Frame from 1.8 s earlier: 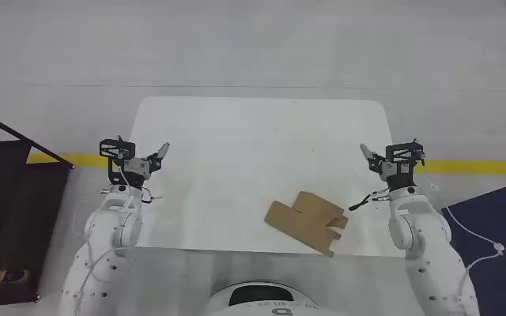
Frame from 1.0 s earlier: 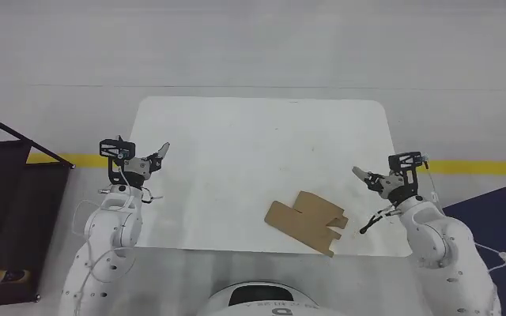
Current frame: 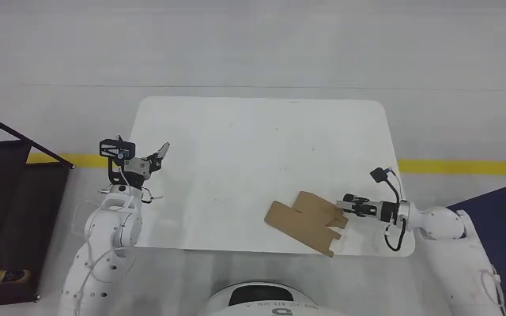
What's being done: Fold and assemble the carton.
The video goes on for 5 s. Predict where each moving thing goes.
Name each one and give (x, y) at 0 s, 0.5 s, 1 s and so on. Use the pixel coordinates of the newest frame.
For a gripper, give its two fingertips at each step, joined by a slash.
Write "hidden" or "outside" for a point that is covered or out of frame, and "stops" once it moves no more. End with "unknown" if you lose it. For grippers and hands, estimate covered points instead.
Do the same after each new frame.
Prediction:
brown cardboard carton: (307, 221) (307, 221) (306, 222) (307, 223) (305, 223) (304, 223) (304, 223) (303, 223) (302, 222) (319, 180) (340, 149)
right gripper: (336, 204)/(345, 201) (342, 200)/(349, 197) (335, 206)/(342, 202) (336, 214)/(341, 206) (339, 209)/(342, 205) (340, 205)/(342, 204) (336, 206)/(339, 204) (332, 208)/(336, 206) (332, 208)/(335, 207) (350, 176)/(354, 175) (370, 154)/(372, 155)

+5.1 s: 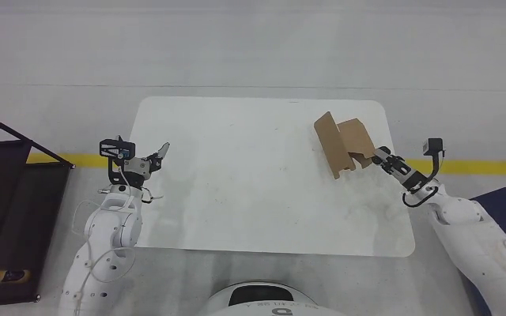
brown cardboard carton: (344, 144) (338, 134) (320, 125) (315, 127) (289, 126) (276, 139) (276, 134) (277, 133) (279, 135) (280, 138) (298, 123)
left gripper: (168, 143)/(119, 136) (194, 138)/(150, 134) (254, 134)/(217, 126) (240, 130)/(222, 140) (255, 133)/(260, 162) (266, 130)/(267, 153) (274, 142)/(270, 147) (268, 140)/(266, 144) (268, 142)/(266, 145) (270, 145)/(267, 149) (250, 137)/(252, 147)
right gripper: (373, 150)/(376, 152) (368, 142)/(370, 145) (353, 134)/(355, 137) (349, 134)/(350, 137) (326, 135)/(327, 137) (311, 143)/(312, 146) (312, 146)/(314, 149) (315, 142)/(316, 147) (325, 141)/(311, 159) (321, 143)/(305, 161) (331, 135)/(320, 148)

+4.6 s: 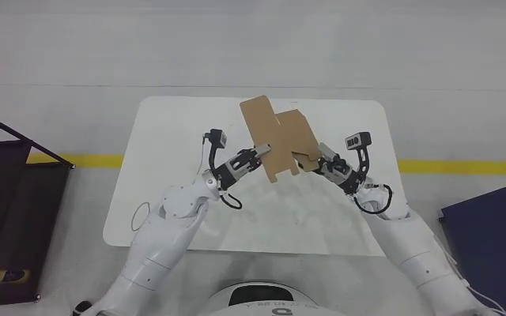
brown cardboard carton: (280, 138) (302, 119) (325, 100) (374, 81) (403, 72) (364, 94) (328, 113) (306, 115) (284, 118) (311, 101) (319, 95)
left gripper: (270, 146)/(267, 149) (245, 134)/(249, 147) (220, 122)/(230, 145) (204, 120)/(218, 142) stops
right gripper: (319, 144)/(304, 161) (334, 133)/(324, 145) (348, 122)/(344, 128) (364, 119)/(363, 118) (377, 121)/(379, 116) (356, 130)/(353, 128) (336, 138)/(331, 138) (324, 139)/(323, 139) (312, 140)/(314, 141) (332, 123)/(329, 128) (333, 124)/(328, 125)

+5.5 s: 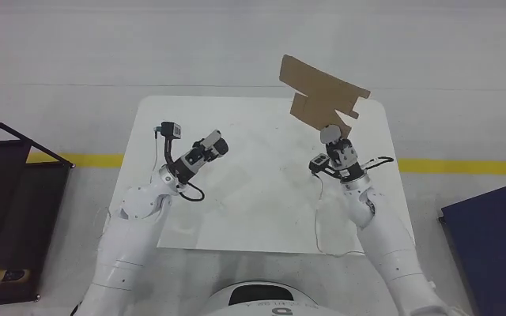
brown cardboard carton: (323, 94) (294, 117) (278, 132) (272, 142) (265, 144) (257, 141) (252, 140) (259, 152) (267, 167) (273, 175) (274, 180)
left gripper: (219, 131)/(225, 145) (239, 149)/(239, 154) (253, 159)/(249, 160) (261, 163)/(257, 165) (259, 162)/(255, 165) (249, 158)/(245, 161) (241, 156)/(239, 159) (247, 166)/(243, 169) (251, 180)/(246, 182) (254, 187)/(249, 189) (256, 190)/(252, 191)
right gripper: (330, 126)/(328, 126) (312, 146)/(309, 144) (302, 159)/(299, 156) (297, 167)/(294, 164) (315, 156)/(301, 162) (347, 134)/(315, 153) (371, 115)/(324, 146) (359, 116)/(312, 153) (324, 138)/(297, 171) (314, 143)/(305, 168) (301, 153)/(303, 164)

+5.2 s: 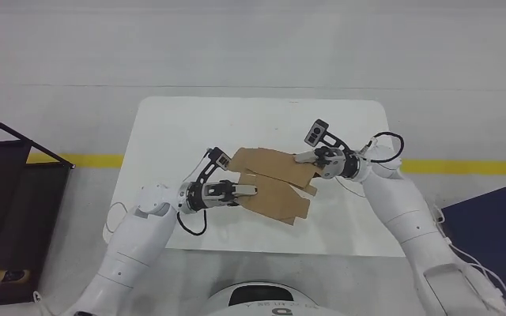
brown cardboard carton: (274, 181) (283, 143) (295, 124) (295, 122) (293, 122) (289, 124) (282, 134) (278, 148) (275, 162) (286, 149) (299, 136)
left gripper: (257, 190)/(252, 191) (230, 159)/(241, 169) (235, 152)/(244, 166) (257, 143)/(264, 161) (272, 136)/(276, 151) (269, 134)/(271, 141) (259, 138)/(261, 144) (252, 149)/(253, 155) (249, 162)/(249, 167) (245, 159)/(249, 167) (248, 172)/(252, 185)
right gripper: (295, 158)/(299, 162) (307, 141)/(309, 145) (313, 135)/(316, 137) (310, 136)/(314, 136) (307, 138)/(312, 138) (302, 141)/(307, 141) (302, 140)/(301, 149) (306, 139)/(304, 150) (309, 140)/(312, 145) (323, 133)/(327, 138) (338, 128)/(341, 134)

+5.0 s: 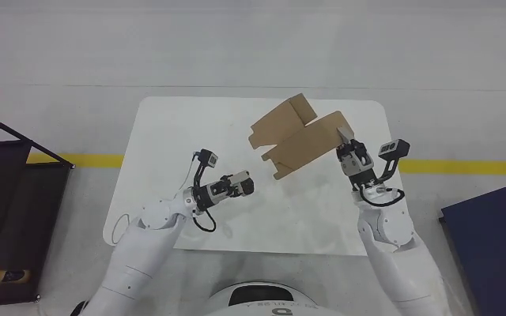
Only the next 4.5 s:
brown cardboard carton: (299, 136) (302, 137) (300, 139) (296, 140) (294, 139) (290, 139) (285, 138) (280, 137) (273, 137) (272, 144)
left gripper: (248, 172)/(252, 185) (263, 168)/(266, 182) (262, 158)/(266, 173) (268, 156)/(269, 169) (275, 162)/(273, 170) (273, 163)/(271, 168) (265, 158)/(264, 163) (258, 154)/(257, 159) (250, 151)/(250, 156) (251, 157)/(251, 161)
right gripper: (338, 128)/(341, 134) (342, 129)/(346, 134) (341, 131)/(344, 137) (335, 133)/(338, 138) (332, 132)/(336, 136) (329, 132)/(332, 137) (325, 133)/(326, 140) (320, 133)/(319, 143) (340, 128)/(331, 137) (329, 124)/(320, 134)

